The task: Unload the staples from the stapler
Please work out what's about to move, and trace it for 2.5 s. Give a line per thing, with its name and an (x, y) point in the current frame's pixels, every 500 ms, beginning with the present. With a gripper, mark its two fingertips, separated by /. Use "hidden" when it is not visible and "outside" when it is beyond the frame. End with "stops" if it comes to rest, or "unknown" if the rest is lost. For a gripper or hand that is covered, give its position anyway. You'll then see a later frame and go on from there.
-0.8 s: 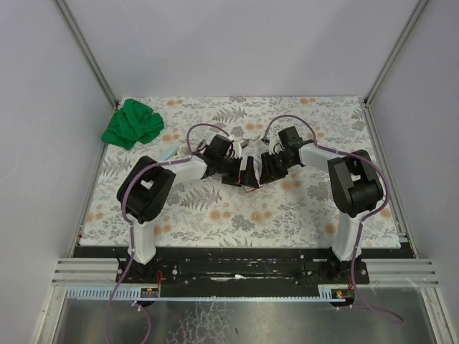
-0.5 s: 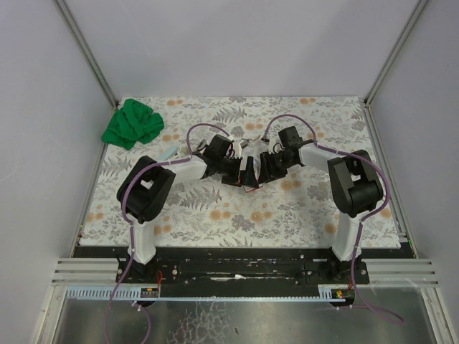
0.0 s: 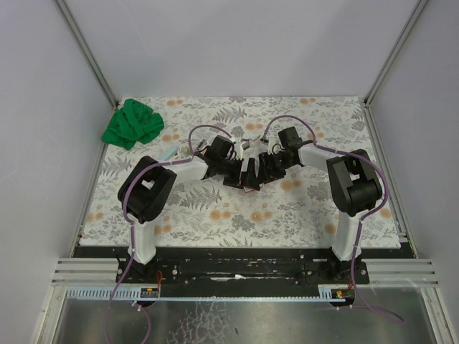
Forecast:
robot's left gripper: (245, 188)/(260, 190) (245, 189)/(261, 190) (245, 184)/(261, 185) (242, 180)/(258, 182) (220, 153)/(237, 159) (172, 142)/(196, 149)
robot's right gripper: (256, 184)/(263, 183) (254, 184)/(261, 184) (254, 185)/(261, 184) (259, 182)/(268, 180) (282, 159)/(303, 151) (315, 155)/(343, 150)

